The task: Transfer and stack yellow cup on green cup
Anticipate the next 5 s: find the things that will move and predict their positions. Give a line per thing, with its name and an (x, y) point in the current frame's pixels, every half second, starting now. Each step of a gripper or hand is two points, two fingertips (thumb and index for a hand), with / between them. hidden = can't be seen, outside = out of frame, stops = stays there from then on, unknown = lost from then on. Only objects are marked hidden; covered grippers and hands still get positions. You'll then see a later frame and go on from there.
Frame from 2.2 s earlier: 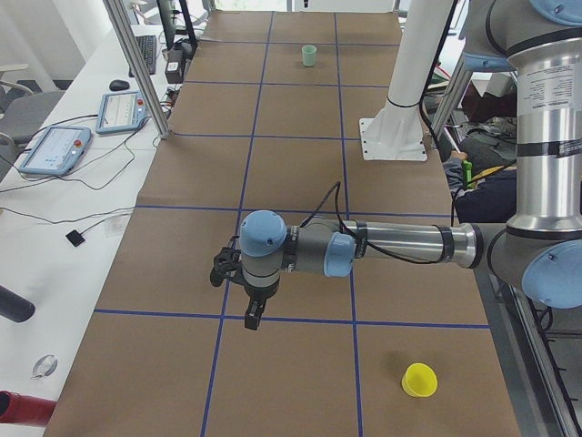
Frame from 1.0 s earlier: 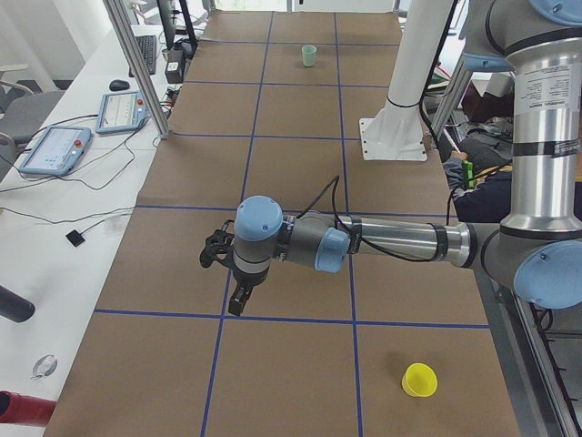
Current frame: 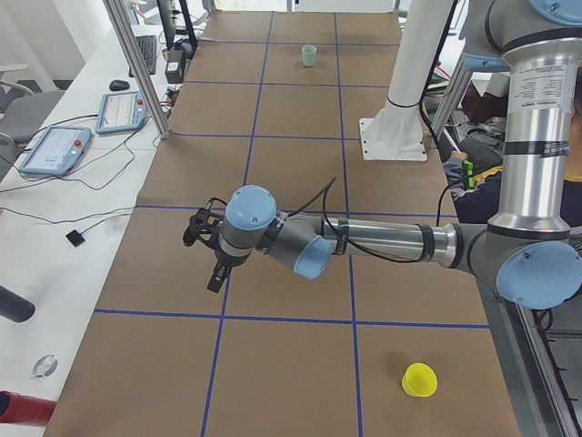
robot's left gripper: (216, 285)/(232, 256) (216, 283)/(220, 251) (219, 301)/(210, 272) (249, 324)/(227, 305) (303, 342)/(270, 338) (352, 334)/(320, 344) (385, 320)/(359, 340) (400, 330)/(379, 355) (411, 358)/(392, 385) (417, 362)/(402, 391) (425, 365)/(413, 397)
robot's right gripper: (297, 6)/outside (300, 9)/(298, 1) (302, 11)/(300, 3) (304, 12)/(303, 5) stops

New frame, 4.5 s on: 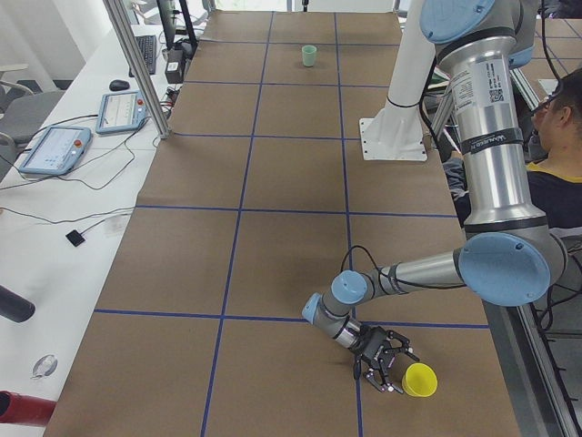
yellow cup: (419, 380) (419, 380) (419, 380) (423, 383) (433, 395) (447, 417) (387, 422) (328, 427) (269, 431) (195, 354) (172, 284)
human hand on the right: (537, 116)/(537, 106) (537, 116)/(537, 106) (537, 116)/(537, 106) (537, 116)/(537, 106) (538, 114)/(537, 104) (540, 110)/(536, 101) (525, 121)/(520, 117) (509, 132)/(505, 133) (494, 143)/(489, 148) outside outside
robot's left gripper: (418, 362)/(403, 391) (426, 365)/(414, 397) (429, 367)/(418, 399) (431, 374)/(423, 398) (445, 386)/(436, 412) (466, 419)/outside outside outside outside (195, 374)/(177, 354) (156, 288)/(148, 267)
robot's right gripper: (306, 14)/(305, 8) (306, 14)/(304, 8) (306, 14)/(304, 8) (306, 14)/(304, 8) (306, 14)/(304, 8) (306, 14)/(304, 8) (304, 14)/(303, 7) (302, 11)/(300, 5) (298, 9)/(296, 2) (295, 5)/outside (295, 5)/outside

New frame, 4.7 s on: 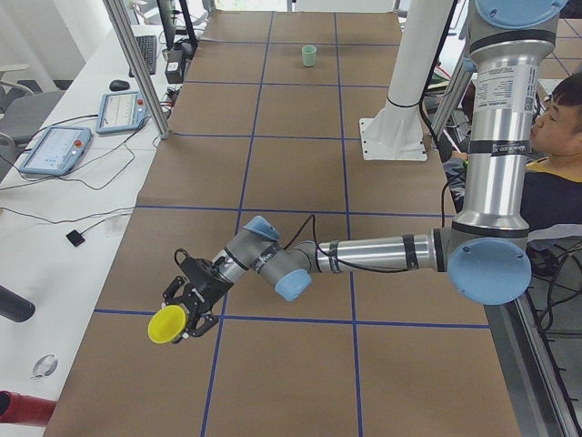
yellow cup: (168, 325) (174, 260) (180, 196) (198, 153) (228, 130) (258, 107) (275, 95) (278, 94) (281, 93) stops
human hand on the right: outside outside (489, 148)/(484, 154) (497, 142)/(492, 144) (513, 129)/(508, 126) (529, 117)/(525, 108) (539, 108)/(536, 96) (544, 102)/(541, 90) (549, 97)/(547, 85) stops
robot's left gripper: (174, 341)/(159, 320) (153, 261)/(148, 240) (168, 207)/(169, 189) (193, 151)/(203, 140) (242, 110)/(254, 102) (264, 98)/(278, 92) (271, 96)/(285, 91) (273, 95)/(287, 91) stops
robot's right gripper: (295, 5)/outside (295, 5)/outside (295, 5)/outside (289, 1)/outside outside (271, 17)/(264, 15) (270, 44)/(267, 44) (273, 64)/(272, 61) (276, 76)/(276, 72) (278, 84)/(278, 79) (281, 88)/(281, 83)

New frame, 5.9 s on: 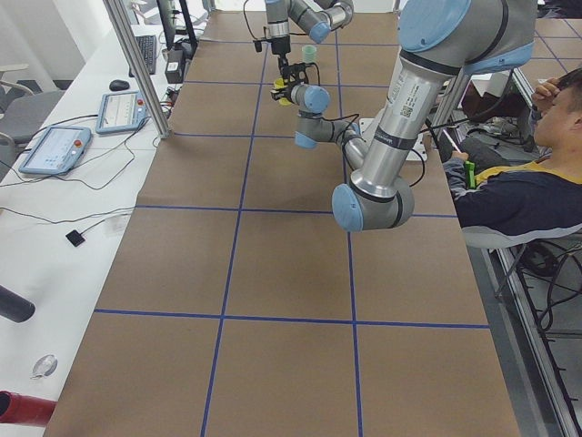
yellow cup: (283, 92) (283, 92) (284, 92) (284, 92) (285, 93) (284, 92) (280, 90) (269, 81) (255, 63) (252, 52) (254, 43)
human hand on the left: (466, 157)/(456, 153) (466, 157)/(456, 153) (466, 157)/(456, 153) (466, 157)/(456, 153) (466, 157)/(456, 153) (466, 157)/(456, 153) (466, 156)/(456, 152) (470, 150)/(459, 146) (474, 142)/(461, 136) (477, 142)/(464, 136) (480, 146)/(468, 140)
human hand on the right: (552, 94)/(550, 82) (551, 95)/(549, 84) (549, 96)/(547, 85) (548, 99)/(545, 88) (547, 103)/(544, 91) (547, 111)/(546, 100) (536, 120)/(535, 112) (481, 135)/(477, 137) outside outside outside
robot's left gripper: (276, 91)/(291, 88) (276, 92)/(291, 88) (276, 92)/(291, 89) (278, 93)/(292, 90) (278, 93)/(293, 90) (279, 93)/(294, 90) (277, 95)/(297, 89) (277, 95)/(297, 90) (275, 97)/(295, 92) (259, 115)/(278, 109) (235, 153)/(253, 146)
robot's right gripper: (288, 90)/(286, 87) (288, 90)/(287, 88) (287, 90)/(286, 88) (284, 91)/(284, 89) (285, 92)/(284, 90) (284, 91)/(284, 90) (281, 89)/(281, 89) (272, 81)/(272, 81) (256, 62)/(256, 61) (251, 44)/(251, 44) (253, 36)/(254, 35)

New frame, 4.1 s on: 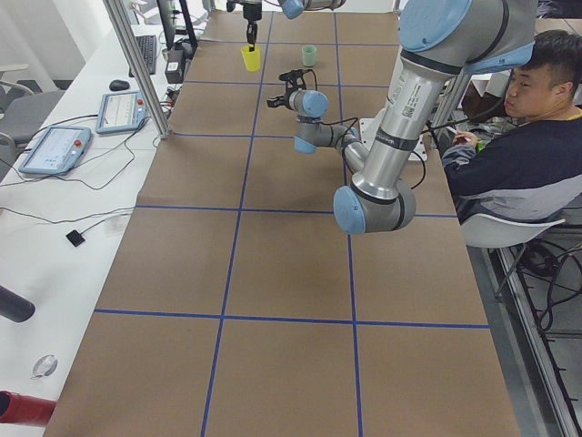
yellow cup: (251, 58) (253, 49) (255, 40) (260, 32) (276, 27) (290, 25) (300, 31) (309, 37) (310, 39) stops
human hand on the left: (476, 139)/(461, 133) (478, 143)/(465, 137) (480, 147)/(469, 141) (482, 147)/(472, 143) (483, 139)/(474, 138) (484, 134)/(477, 135) (488, 136)/(479, 136) (491, 139)/(482, 137) (494, 137)/(486, 135) (495, 133)/(489, 131) (496, 133)/(489, 131)
human hand on the right: outside outside outside (471, 112)/(463, 108) (477, 110)/(469, 109) (483, 109)/(474, 109) (485, 109)/(477, 110) (488, 109)/(480, 110) (492, 108)/(484, 109) (495, 107)/(488, 108) (496, 106)/(488, 107)
robot's left gripper: (272, 100)/(292, 95) (253, 122)/(272, 117) (230, 165)/(247, 157) (217, 211)/(233, 196) (218, 265)/(236, 245) (241, 293)/(255, 267) (255, 293)/(267, 265) (259, 289)/(271, 261) stops
robot's right gripper: (253, 56)/(253, 56) (251, 41)/(251, 41) (254, 34)/(254, 34) (261, 28)/(261, 28) (271, 21)/(271, 20) (292, 21)/(292, 21) (307, 30)/(307, 30) (311, 35)/(311, 35) (308, 37)/(308, 36) stops

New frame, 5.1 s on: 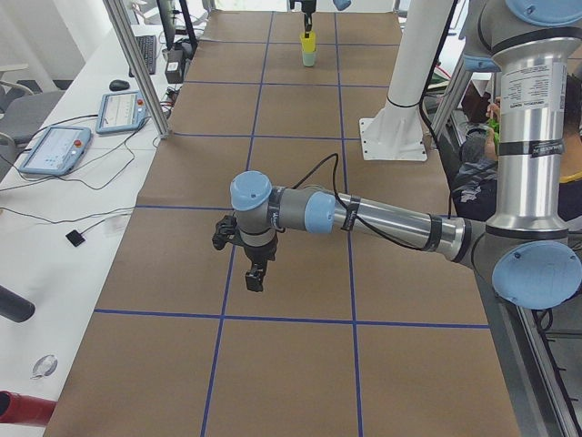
human hand on the left: (496, 133)/(489, 131) (496, 133)/(489, 131) (496, 133)/(489, 131) (496, 133)/(489, 131) (499, 134)/(491, 131) (503, 136)/(494, 131) (506, 137)/(496, 131) stops
robot's left gripper: (260, 289)/(272, 261) (260, 289)/(271, 261) (260, 289)/(272, 261) (260, 288)/(271, 261) (262, 291)/(273, 263) (268, 305)/(277, 275) (284, 323)/(294, 290) (293, 330)/(302, 297) stops
robot's right gripper: (307, 40)/(307, 40) (306, 43)/(306, 42) (306, 45)/(306, 45) (306, 47)/(305, 44) (299, 43)/(297, 35) (292, 24)/(291, 16) (297, 11)/(296, 3) (303, 13)/(303, 5) stops

